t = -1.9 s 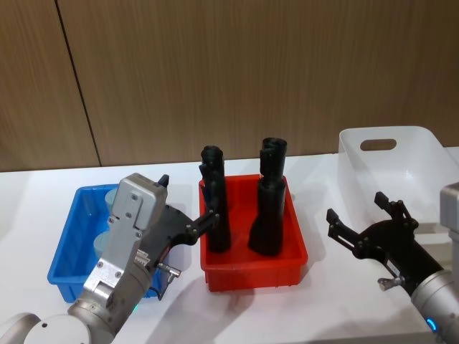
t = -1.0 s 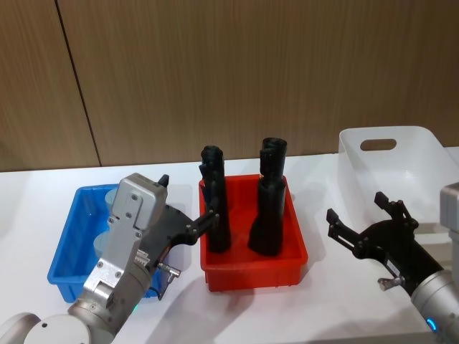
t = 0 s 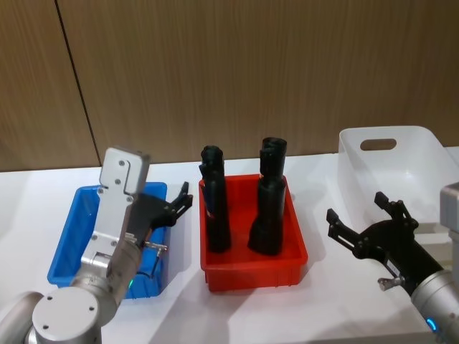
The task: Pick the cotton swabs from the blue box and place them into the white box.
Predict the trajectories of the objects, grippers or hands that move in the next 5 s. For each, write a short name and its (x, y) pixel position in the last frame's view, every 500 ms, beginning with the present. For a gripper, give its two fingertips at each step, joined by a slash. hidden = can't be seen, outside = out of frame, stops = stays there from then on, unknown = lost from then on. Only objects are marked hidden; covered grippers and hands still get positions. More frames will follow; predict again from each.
cotton swab jar with blue lid: hidden hidden hidden hidden (113, 253) (113, 253) (113, 253) (113, 249) (115, 237) (132, 199) (162, 170)
robot's left gripper: (136, 179)/(184, 191) (108, 197)/(156, 201) (94, 221)/(141, 221) (84, 240)/(130, 238) (81, 246)/(125, 245) (80, 245)/(124, 246) (84, 244)/(125, 246) (94, 245)/(122, 245) (97, 231)/(126, 232) (109, 184)/(139, 189) (142, 153)/(172, 163)

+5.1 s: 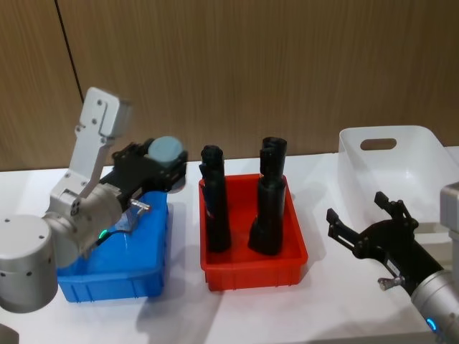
cotton swab jar with blue lid: (168, 164) (202, 158) (233, 156) (259, 156) (269, 156) (272, 155) stops
robot's left gripper: (150, 149)/(179, 160) (186, 139)/(213, 153) (222, 134)/(247, 149) (248, 133)/(272, 148) (257, 133)/(281, 147) stops
robot's right gripper: (330, 212)/(376, 195) (330, 212)/(376, 195) (330, 212)/(376, 195) (330, 212)/(376, 195) (330, 212)/(376, 195) (321, 213)/(365, 193) (305, 208)/(347, 185) (292, 197)/(332, 174) (277, 189)/(316, 166) (263, 185)/(302, 161) (255, 178)/(294, 154)

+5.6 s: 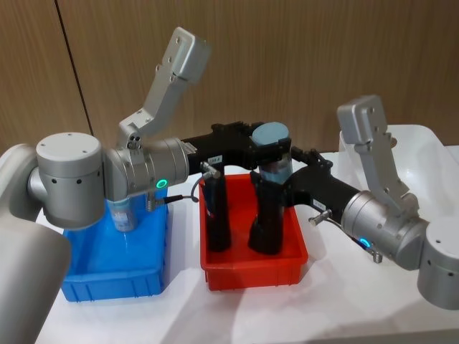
cotton swab jar with blue lid: (273, 155) (272, 154) (272, 154) (271, 153) (274, 154) (286, 162) (318, 169) (361, 160) (395, 156) (411, 168) (413, 187)
robot's right gripper: (252, 174)/(291, 150) (252, 176)/(283, 156) (255, 174)/(279, 159) (254, 171)/(279, 156) (255, 171)/(280, 156) (266, 183)/(290, 169) (298, 189)/(322, 177) (348, 173)/(373, 164) (382, 170)/(407, 162) (396, 184)/(420, 178) (394, 193)/(428, 184)

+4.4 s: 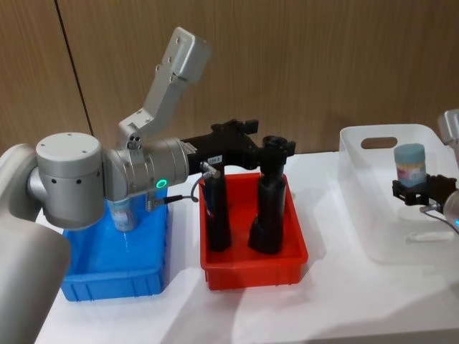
cotton swab jar with blue lid: (411, 166) (412, 184) (415, 197) stops
robot's left gripper: (255, 129)/(290, 151) (255, 129)/(290, 151) (255, 129)/(290, 151) (255, 129)/(290, 151) (255, 129)/(290, 151) (255, 129)/(290, 151) (254, 130)/(288, 153) (230, 144)/(268, 168) (205, 159)/(245, 183) (181, 173)/(225, 196) (166, 183)/(212, 204)
robot's right gripper: (395, 183)/(420, 176) (394, 192)/(427, 184) (395, 191)/(433, 182) (398, 186)/(437, 177) (400, 183)/(439, 174) (400, 183)/(439, 173) (400, 183)/(439, 173) (386, 188)/(425, 176) (367, 195)/(408, 182) (349, 203)/(391, 187) (332, 210)/(378, 194)

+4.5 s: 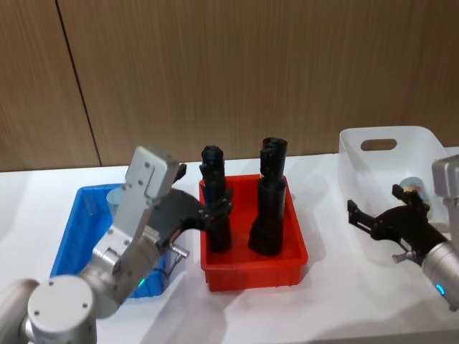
robot's left gripper: (183, 172)/(226, 195) (166, 183)/(213, 204) stops
robot's right gripper: (350, 202)/(392, 187) (333, 210)/(378, 193) (330, 212)/(376, 195) (330, 212)/(376, 195) (321, 220)/(362, 201) (304, 228)/(337, 206) (294, 222)/(324, 202) (284, 214)/(312, 196) (271, 210)/(299, 192) (265, 204)/(293, 185) (259, 201)/(287, 183)

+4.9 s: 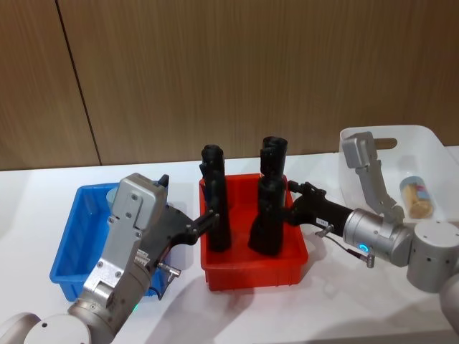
cotton swab jar with blue lid: (416, 198) (416, 198) (416, 198) (416, 198) hidden (416, 198) (416, 198) (417, 198) (417, 198) (422, 197) (425, 196)
black garbage bag roll: (269, 216) (269, 215) (268, 213) (270, 201) (286, 174) (323, 144) (377, 126) (416, 137) (419, 175) (403, 188) (392, 191)
robot's right gripper: (260, 201)/(288, 183) (256, 199)/(280, 183) (259, 193)/(272, 185) (262, 180)/(273, 172) (276, 152)/(287, 145) (314, 120)/(327, 113) (369, 101)/(383, 95) (412, 111)/(428, 106) (422, 126)/(441, 121) (417, 132)/(454, 123) (417, 134)/outside

